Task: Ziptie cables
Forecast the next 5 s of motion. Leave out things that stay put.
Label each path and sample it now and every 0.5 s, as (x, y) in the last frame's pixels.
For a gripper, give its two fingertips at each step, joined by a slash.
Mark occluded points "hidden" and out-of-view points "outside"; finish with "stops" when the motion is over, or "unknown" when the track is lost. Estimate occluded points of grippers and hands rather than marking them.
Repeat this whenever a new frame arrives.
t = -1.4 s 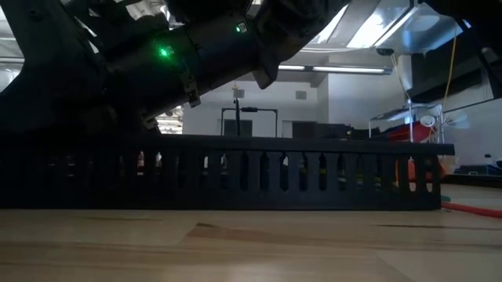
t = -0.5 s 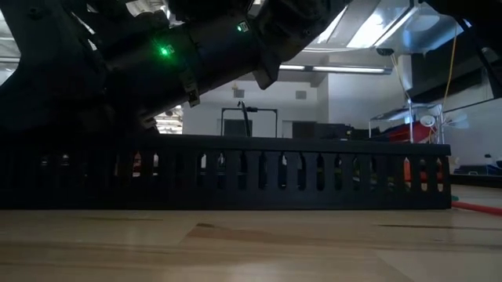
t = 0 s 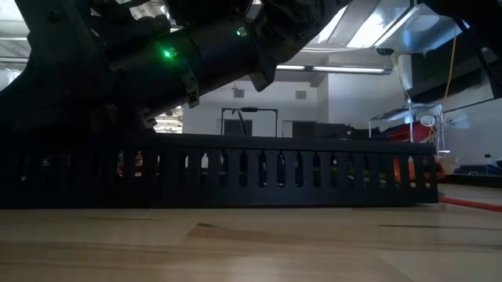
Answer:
robot's left gripper: outside outside outside outside outside outside (21, 9)/outside (116, 15)/(116, 15) (127, 22)/(127, 22) (143, 6)/(142, 6) (143, 17)/(143, 16)
robot's right gripper: outside/(8, 147) outside/(6, 145) outside/(7, 146) outside/(11, 147) outside/(20, 153) (3, 11)/(56, 48) outside outside/(183, 2) (198, 16)/(198, 16) (230, 30)/(230, 30) (254, 20)/(254, 20)

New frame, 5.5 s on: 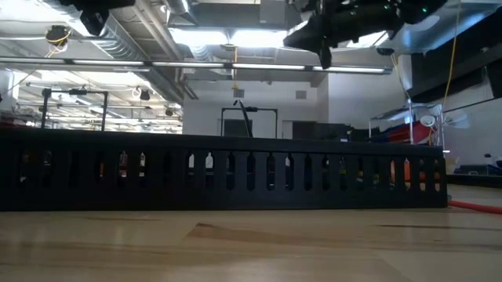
robot's left gripper: (136, 3)/(136, 2) (130, 10)/(130, 10) (119, 38)/(119, 37) (119, 41)/(119, 40) (133, 22)/(133, 22) (139, 44)/(139, 43) (138, 42)/(138, 42) (138, 42)/(138, 41) (138, 42)/(138, 41) (139, 43)/(139, 42) (144, 65)/(144, 65)
robot's right gripper: (281, 42)/(281, 42) (287, 49)/(287, 49) (287, 46)/(287, 46) (290, 61)/(290, 61) (298, 66)/(298, 66) (305, 77)/(305, 77) (322, 90)/(322, 90) (343, 94)/(343, 94) (355, 102)/(355, 102) (375, 102)/(375, 102) (383, 83)/(383, 83)

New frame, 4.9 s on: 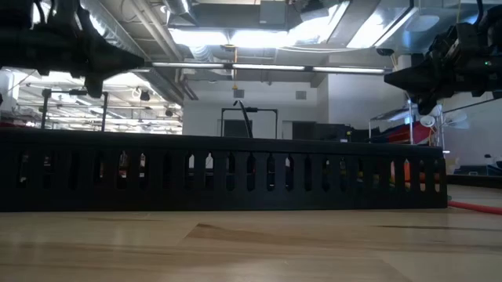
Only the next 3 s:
robot's left gripper: (143, 60)/(143, 60) (137, 55)/(137, 55) (130, 65)/(130, 65) stops

